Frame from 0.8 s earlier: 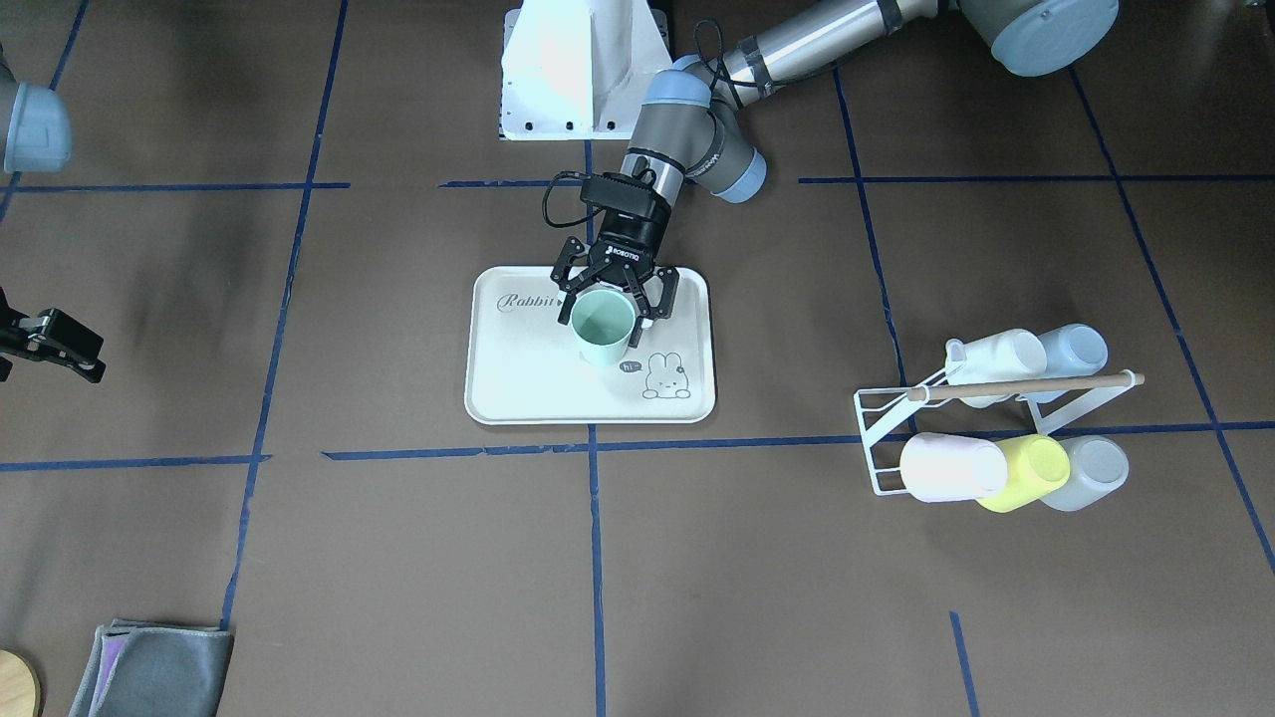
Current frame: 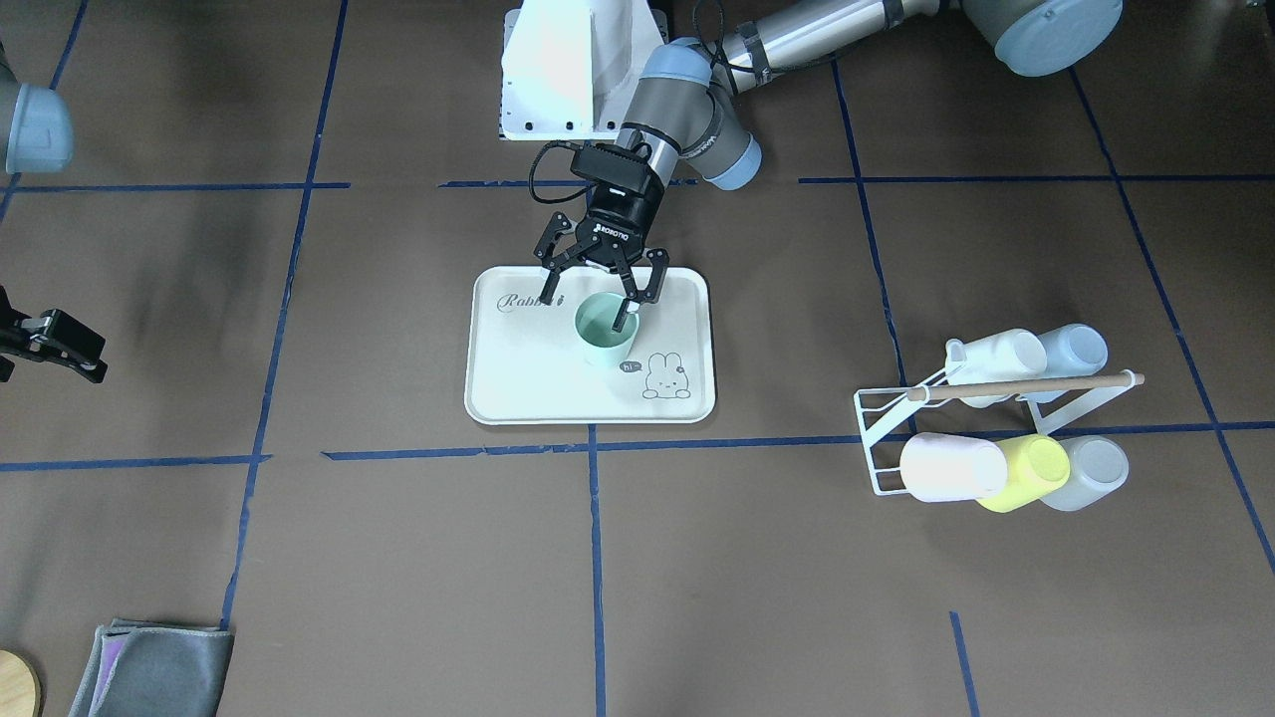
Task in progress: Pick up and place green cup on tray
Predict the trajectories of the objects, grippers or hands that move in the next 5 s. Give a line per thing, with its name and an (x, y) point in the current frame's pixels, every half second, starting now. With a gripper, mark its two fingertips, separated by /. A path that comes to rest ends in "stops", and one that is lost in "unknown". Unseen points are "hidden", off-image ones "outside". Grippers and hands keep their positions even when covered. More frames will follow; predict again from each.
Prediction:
robot's left gripper: (612, 332)/(546, 306) (608, 333)/(538, 304) (664, 360)/(587, 330) (799, 407)/(709, 375) (1021, 407)/(924, 370) outside/(1182, 333) outside outside outside outside outside
robot's right gripper: (100, 375)/(14, 375) (100, 375)/(14, 376) (96, 374)/(10, 375) (80, 375)/outside (58, 378)/outside (15, 371)/outside outside outside outside outside outside

